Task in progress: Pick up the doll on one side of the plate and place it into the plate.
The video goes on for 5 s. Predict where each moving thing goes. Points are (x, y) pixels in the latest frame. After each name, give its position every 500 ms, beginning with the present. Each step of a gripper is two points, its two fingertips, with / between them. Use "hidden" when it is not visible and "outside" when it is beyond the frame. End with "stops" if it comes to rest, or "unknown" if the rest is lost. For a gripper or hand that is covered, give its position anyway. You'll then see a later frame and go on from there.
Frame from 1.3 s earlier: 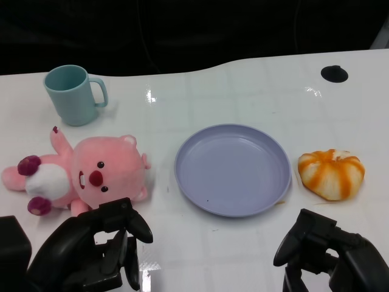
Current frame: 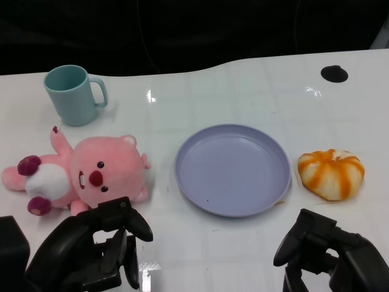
pink plush doll: (81, 175) (81, 175) (81, 175) (81, 175) (81, 175) (81, 175) (81, 175) (82, 171) (89, 170) (100, 153) (139, 132)
left gripper: (137, 288)/(150, 240) (155, 242)/(160, 197) (132, 213)/(141, 151) (102, 196)/(112, 125) (76, 193)/(86, 121) (62, 194)/(71, 129) (66, 196)/(71, 148) (73, 186)/(74, 148) (82, 184)/(80, 150) (94, 169)/(88, 134) (131, 150)/(125, 112)

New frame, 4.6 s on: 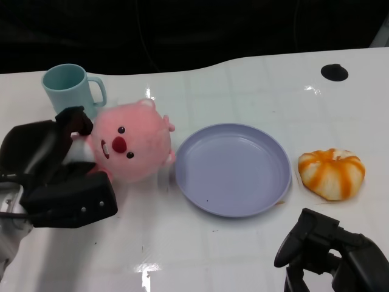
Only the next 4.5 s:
pink plush doll: (101, 150) (145, 130) (198, 132) (223, 144) (222, 160) (221, 166) stops
left gripper: (95, 165)/(89, 130) (136, 147)/(131, 109) (187, 147)/(183, 114) (213, 152)/(210, 121) (213, 162)/(219, 113) (211, 160)/(219, 104) (191, 164)/(204, 106) (167, 202)/(183, 158) (152, 256)/(165, 208) (146, 283)/(152, 227)
right gripper: (291, 291)/(276, 265) (291, 291)/(275, 266) (287, 291)/(271, 268) (285, 291)/(269, 270) (285, 291)/(268, 271) (285, 291)/(269, 270) (286, 291)/(269, 269) (286, 291)/(269, 269) (286, 291)/(269, 268) (288, 291)/(273, 268)

